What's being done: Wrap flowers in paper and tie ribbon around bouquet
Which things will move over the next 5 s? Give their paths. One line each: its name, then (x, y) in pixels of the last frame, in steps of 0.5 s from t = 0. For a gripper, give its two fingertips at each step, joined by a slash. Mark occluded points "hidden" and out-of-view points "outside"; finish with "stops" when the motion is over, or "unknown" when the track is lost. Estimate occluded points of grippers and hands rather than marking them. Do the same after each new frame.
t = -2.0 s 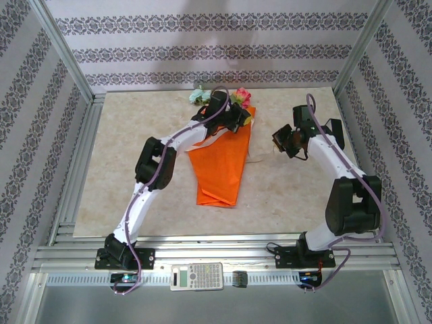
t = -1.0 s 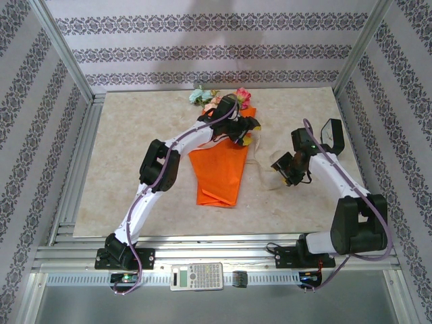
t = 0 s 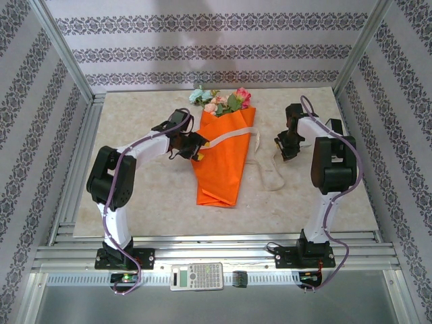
cream ribbon: (250, 157) (248, 152) (246, 147) (237, 144) (237, 150) (237, 152) (236, 154) (236, 155) (236, 155) (235, 157) (234, 159)
robot's left gripper: (203, 155)/(207, 146) (201, 150)/(204, 139) (202, 149)/(203, 146) (204, 145)/(204, 145) (206, 148)/(206, 148) (209, 151)/(209, 151) (209, 151)/(209, 151) (210, 148)/(210, 148) (211, 144)/(211, 144) (211, 143)/(211, 143) (206, 143)/(206, 143)
robot's right gripper: (280, 148)/(284, 157) (282, 152)/(282, 152) (256, 130)/(256, 131) (212, 104)/(212, 104) (211, 133)/(211, 133) (212, 131)/(212, 132) (212, 138)/(213, 138) (213, 151)/(218, 152) (216, 132)/(221, 133) (212, 138)/(214, 138) (210, 155)/(210, 155)

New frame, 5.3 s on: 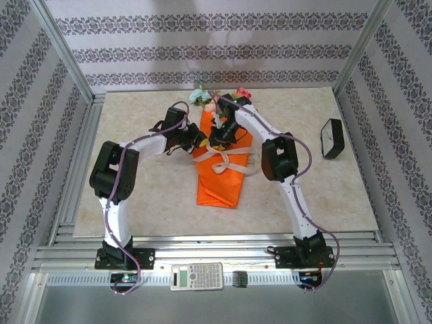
cream ribbon: (234, 160) (234, 160) (235, 161) (236, 161) (237, 162) (238, 162) (238, 162) (238, 161) (237, 159) (228, 154) (217, 150)
robot's left gripper: (207, 140)/(207, 140) (208, 143)/(208, 143) (202, 145)/(208, 138) (193, 144)/(201, 143) (196, 150)/(205, 155) (201, 155)/(202, 156) (200, 157)/(200, 157) (201, 158)/(201, 158) (201, 153)/(201, 153) (162, 133)/(162, 133) (133, 155)/(136, 149)
robot's right gripper: (211, 150)/(214, 150) (216, 134)/(225, 134) (218, 150)/(228, 148) (223, 134)/(234, 134) (236, 130)/(247, 134) (238, 134)/(248, 138) (241, 144)/(249, 151) (237, 150)/(242, 159) (238, 151)/(239, 153) (253, 141)/(253, 141) (265, 144)/(265, 144)

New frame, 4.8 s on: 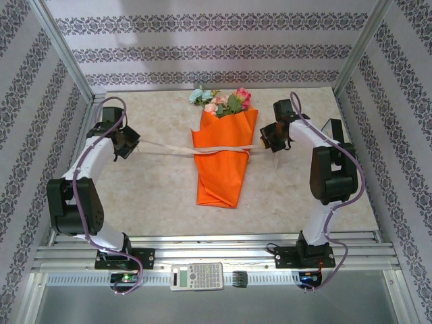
flower bouquet in orange paper: (222, 148) (222, 148) (222, 148) (222, 147) (221, 145) (218, 142) (216, 142) (214, 144) (212, 145) stops
robot's left gripper: (135, 144)/(135, 144) (157, 161)/(162, 152) (187, 163)/(189, 153) (189, 154)/(189, 154) (168, 147)/(168, 147) (152, 148)/(152, 148) (137, 147)/(137, 147) (125, 153)/(125, 153) (121, 155)/(121, 155) (135, 164)/(134, 153) (176, 169)/(177, 155)
robot's right gripper: (264, 144)/(264, 144) (263, 144)/(263, 144) (261, 143)/(261, 143) (260, 142)/(260, 142) (283, 145)/(283, 146) (297, 148)/(297, 148) (299, 141)/(299, 141) (303, 139)/(303, 139) (308, 139)/(308, 139) (297, 142)/(302, 152) (253, 150)/(258, 164)

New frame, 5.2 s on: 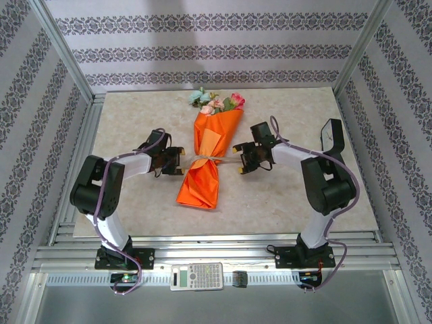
flower bouquet in orange paper: (211, 146) (211, 146) (214, 142) (219, 140) (218, 140) (220, 142) stops
cream ribbon: (215, 159) (215, 159) (217, 154) (221, 153) (222, 153) (222, 156) stops
robot's left gripper: (183, 169)/(184, 155) (189, 160)/(189, 158) (186, 149)/(186, 149) (185, 150)/(185, 150) (183, 150)/(183, 150) (180, 155)/(180, 150) (171, 164)/(173, 153) (172, 161)/(175, 151) (168, 162)/(171, 152) (171, 165)/(173, 156) (181, 156)/(181, 156)
robot's right gripper: (235, 153)/(239, 167) (227, 156)/(228, 162) (241, 149)/(241, 149) (252, 149)/(252, 149) (252, 149)/(252, 149) (253, 157)/(253, 158) stops

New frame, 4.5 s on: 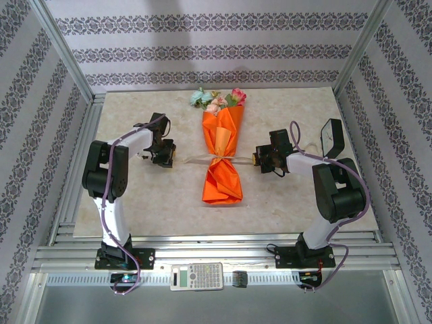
robot's left gripper: (172, 164)/(173, 156) (181, 156)/(181, 156) (197, 134)/(197, 134) (203, 136)/(203, 135) (204, 131)/(204, 131) (209, 125)/(209, 125) (210, 124)/(210, 124) (212, 127)/(212, 127) (215, 123)/(215, 123) (221, 126)/(221, 126) (225, 132)/(225, 132)
robot's right gripper: (254, 159)/(254, 159) (253, 158)/(253, 158) (251, 158)/(251, 159) (257, 160)/(263, 169) (290, 149)/(299, 156) (296, 149)/(302, 154) (272, 152)/(272, 152) (253, 174)/(261, 177) (290, 157)/(299, 165) (288, 160)/(292, 166) (268, 116)/(268, 116)

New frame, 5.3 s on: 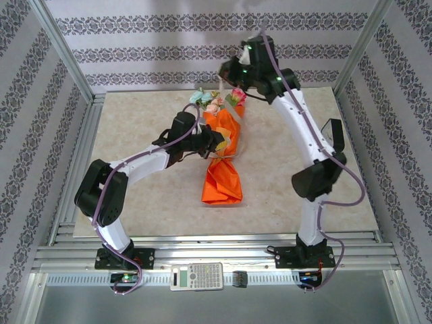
cream ribbon: (223, 138) (211, 149) (206, 158) (206, 163) (204, 163) (201, 161) (201, 161) (200, 162) (196, 163) (201, 161) (212, 155)
robot's left gripper: (226, 141)/(226, 141) (224, 160)/(224, 160) (230, 168)/(230, 168) (230, 166)/(230, 166) (214, 146)/(214, 146) (208, 138)/(208, 138) (208, 133)/(208, 133) (208, 130)/(208, 130) stops
robot's right gripper: (221, 73)/(221, 73) (166, 120)/(166, 120) (161, 159)/(165, 159) (177, 128)/(187, 129) (215, 146)/(223, 146) (190, 172)/(200, 173) (191, 173)/(202, 176) (197, 173)/(197, 173) (166, 160)/(166, 160) (194, 162)/(194, 162) (251, 148)/(251, 148)

